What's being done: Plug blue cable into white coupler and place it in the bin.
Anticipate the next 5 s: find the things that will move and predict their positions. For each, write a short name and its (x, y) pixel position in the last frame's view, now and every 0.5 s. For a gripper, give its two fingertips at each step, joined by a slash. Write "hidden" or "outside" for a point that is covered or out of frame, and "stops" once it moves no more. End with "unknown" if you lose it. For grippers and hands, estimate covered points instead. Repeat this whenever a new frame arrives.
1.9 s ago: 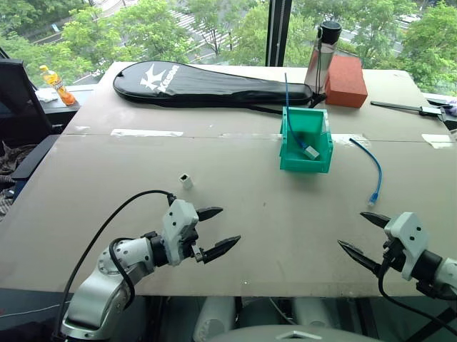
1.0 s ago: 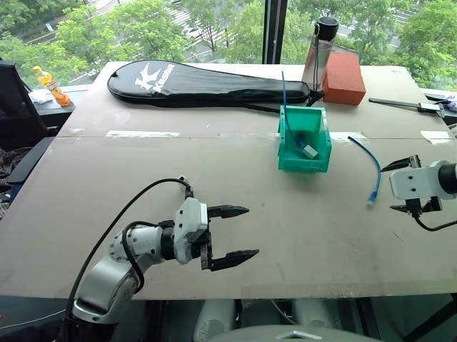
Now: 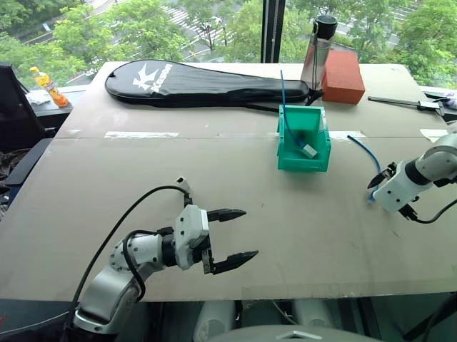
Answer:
blue network cable: (374, 169) (374, 169) (355, 171) (308, 184) (305, 187) (305, 187) (305, 187) (318, 180) (338, 160) (343, 156) (347, 149)
white coupler: (186, 182) (177, 186) (176, 187) (181, 184) (181, 184) (183, 183) (186, 182) hidden hidden hidden hidden
left gripper: (246, 212)/(258, 252) (248, 209)/(260, 249) (248, 207)/(261, 247) (236, 204)/(250, 238) (232, 193)/(246, 222) (248, 189)/(260, 217) (265, 185)/(274, 211) (279, 184)/(284, 196) (293, 170)/(295, 176) (296, 164)/(298, 171) (297, 161)/(298, 169)
right gripper: (368, 188)/(382, 202) (368, 192)/(377, 200) (338, 190)/(343, 195) (279, 194)/(281, 199) (271, 161)/(268, 193) (310, 174)/(303, 210) (350, 187)/(338, 227) (340, 195)/(323, 222) (325, 196)/(308, 207) (305, 162)/(302, 170) (303, 157)/(302, 162)

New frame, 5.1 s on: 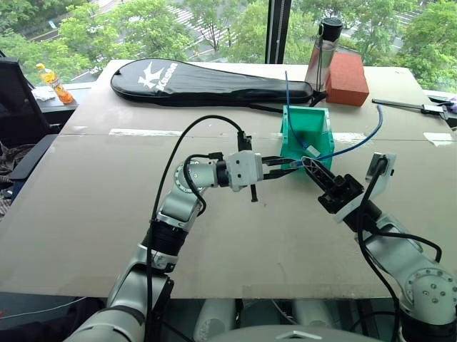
blue network cable: (348, 148) (341, 144) (331, 143) (328, 146) (328, 147) (324, 139) (304, 121) (272, 126) (256, 140) (241, 153) (235, 156)
white coupler: hidden hidden (183, 184) (183, 184) (183, 183) (209, 186) (256, 193) (266, 195) stops
left gripper: (297, 160)/(298, 169) (247, 147)/(261, 175) (174, 153)/(195, 167) (174, 168)/(194, 180) (178, 178)/(190, 184) (206, 185)/(214, 190) (254, 190)/(260, 198) (264, 191)/(270, 200) stops
right gripper: (303, 157)/(302, 162) (299, 154)/(298, 158) (292, 155)/(290, 160) (289, 159)/(288, 163) (289, 161)/(288, 164) (291, 163)/(290, 167) (290, 165)/(287, 170) (277, 173)/(275, 178) (271, 177)/(270, 183) (266, 180)/(266, 187) (272, 173)/(271, 184)

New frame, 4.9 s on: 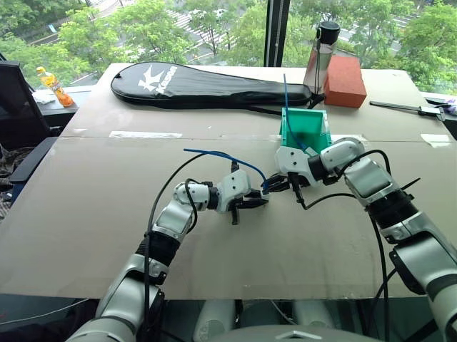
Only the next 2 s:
blue network cable: (235, 161) (235, 134) (277, 83) (291, 115) (292, 126)
white coupler: (265, 197) (268, 179) (305, 136) (309, 151) (308, 157)
left gripper: (263, 193)/(268, 202) (267, 177)/(273, 184) (304, 136)/(310, 141) (317, 124)/(329, 129) (273, 114)/(292, 129)
right gripper: (264, 183)/(264, 190) (307, 134)/(296, 160) (373, 162)/(353, 181) (402, 166)/(369, 185) (399, 153)/(363, 176)

